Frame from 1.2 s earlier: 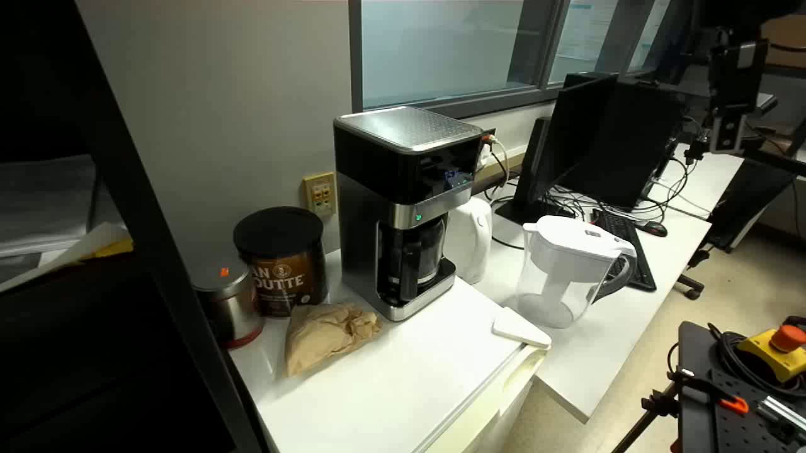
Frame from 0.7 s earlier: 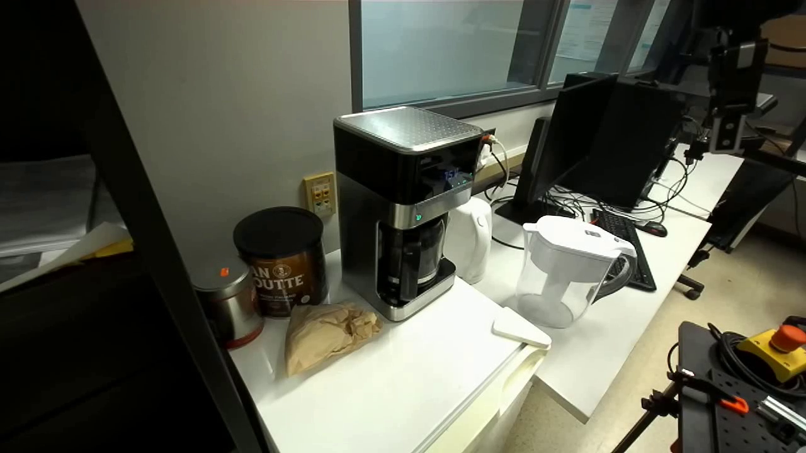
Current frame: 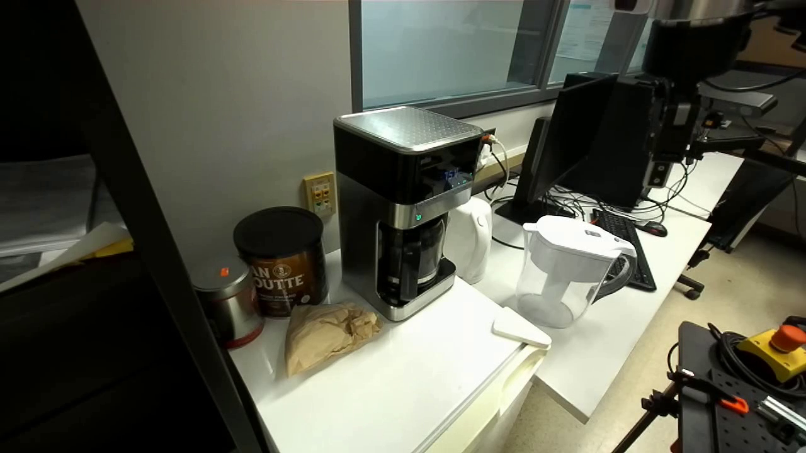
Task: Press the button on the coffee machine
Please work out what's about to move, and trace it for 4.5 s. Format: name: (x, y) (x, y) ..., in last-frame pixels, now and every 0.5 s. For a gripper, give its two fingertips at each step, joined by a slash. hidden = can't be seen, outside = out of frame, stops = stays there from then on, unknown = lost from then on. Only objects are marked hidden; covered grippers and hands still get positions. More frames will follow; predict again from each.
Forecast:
gripper: (653, 149)/(650, 183) (580, 184)/(577, 199) (522, 190)/(521, 190) (506, 191)/(505, 192) (486, 188)/(486, 189) (471, 191)/(471, 191) (466, 196)/(466, 196) (466, 198)/(466, 199) (481, 203)/(481, 203) (499, 213)/(499, 213)

